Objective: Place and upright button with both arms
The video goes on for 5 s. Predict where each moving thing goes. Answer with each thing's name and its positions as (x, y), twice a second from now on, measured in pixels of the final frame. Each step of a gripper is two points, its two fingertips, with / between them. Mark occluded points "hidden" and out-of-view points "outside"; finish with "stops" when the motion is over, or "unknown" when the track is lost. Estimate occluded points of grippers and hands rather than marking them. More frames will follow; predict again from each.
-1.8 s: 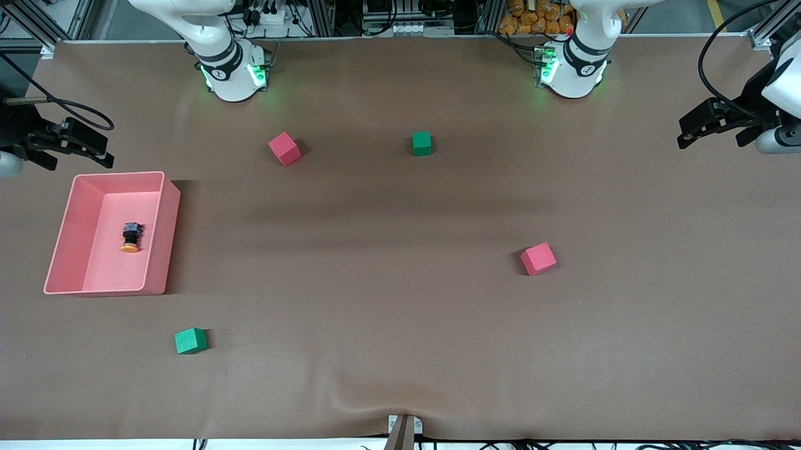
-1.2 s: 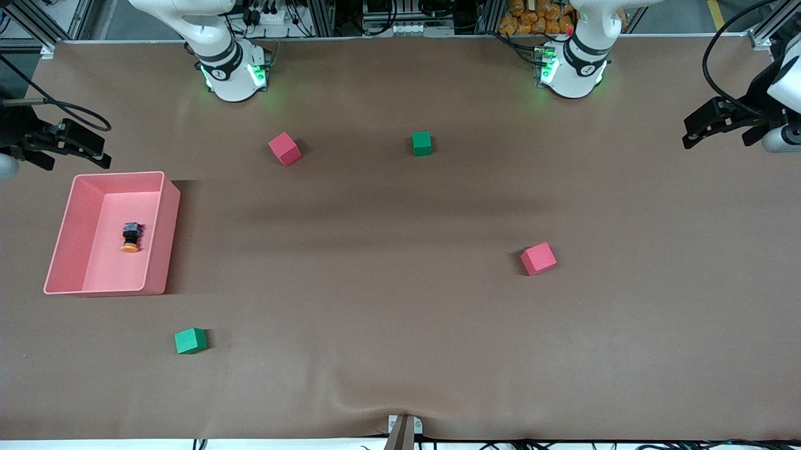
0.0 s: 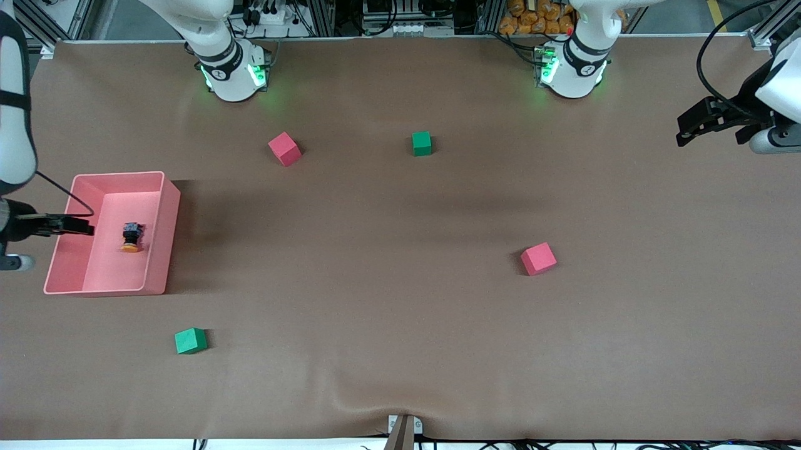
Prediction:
black button with orange cap: (131, 236) (131, 236) (131, 236) (131, 236) (126, 238) (103, 240) (118, 245) (240, 248) (333, 246) (369, 240) (405, 235)
robot's left gripper: (681, 142)/(736, 139) (679, 142)/(734, 139) (678, 142)/(733, 139) (679, 141)/(734, 138) (679, 141)/(734, 137) (679, 141)/(734, 137) (680, 141)/(735, 137) (679, 143)/(733, 140) (669, 153)/(721, 150) (654, 161)/(703, 159) (635, 163)/(683, 162)
robot's right gripper: (50, 232)/(90, 231) (86, 241)/(120, 239) (101, 245)/(133, 243) (116, 245)/(145, 243) (124, 246)/(135, 245) (104, 248)/(116, 247) (103, 253)/(116, 251) (229, 255)/(242, 256) (359, 257)/(371, 258) (409, 239)/(420, 239) (408, 240)/(425, 241)

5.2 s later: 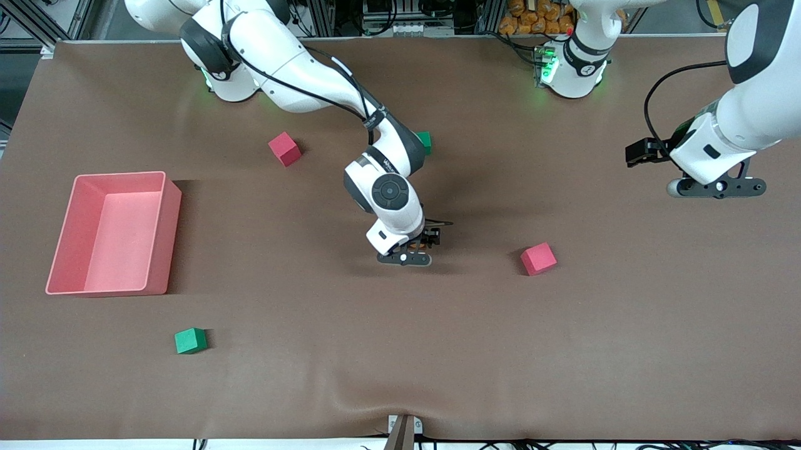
robot's left gripper: (630, 163)/(677, 163) (577, 171)/(622, 174) (477, 191)/(517, 190) (428, 215)/(463, 214) (408, 225)/(439, 224) (406, 226)/(434, 226) (402, 225)/(427, 225) (404, 223)/(424, 224) (407, 223)/(423, 225) (410, 227)/(424, 228) (400, 231)/(415, 230)
robot's right gripper: (403, 244)/(429, 245) (350, 264)/(385, 271) (211, 264)/(248, 280) (93, 235)/(133, 252) (66, 184)/(111, 199) (78, 167)/(125, 176) (52, 171)/(103, 176) (46, 168)/(99, 173) stops

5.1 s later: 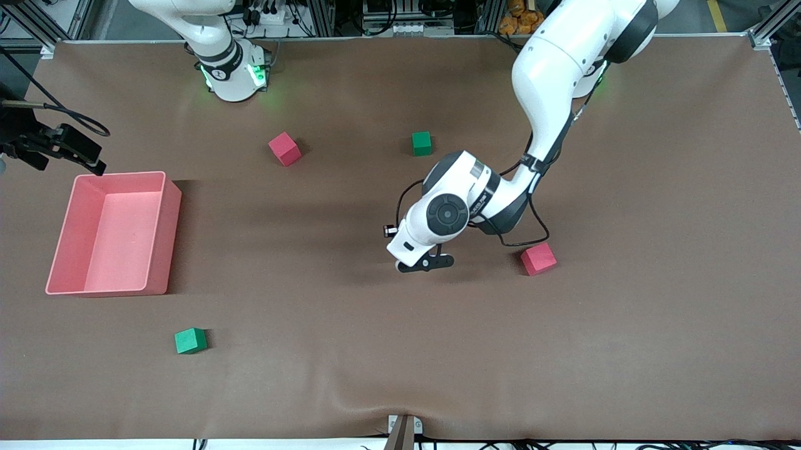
robot's left gripper: (396, 234)/(411, 232) (384, 252)/(399, 247) (375, 257)/(390, 252) (374, 262)/(388, 259) (378, 265)/(392, 263) (379, 264)/(393, 262) (374, 262)/(398, 258) (361, 241)/(391, 232) (354, 210)/(385, 199) (369, 187)/(408, 175) (476, 180)/(526, 168)

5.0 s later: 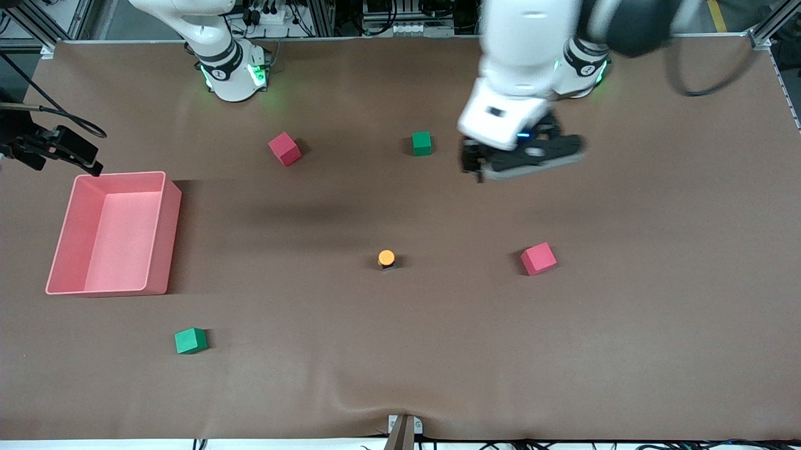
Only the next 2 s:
robot's left gripper: (483, 180)/(533, 168) (596, 200)/(649, 187) (664, 200)/(720, 194) (674, 163)/(730, 159) (677, 155)/(733, 151)

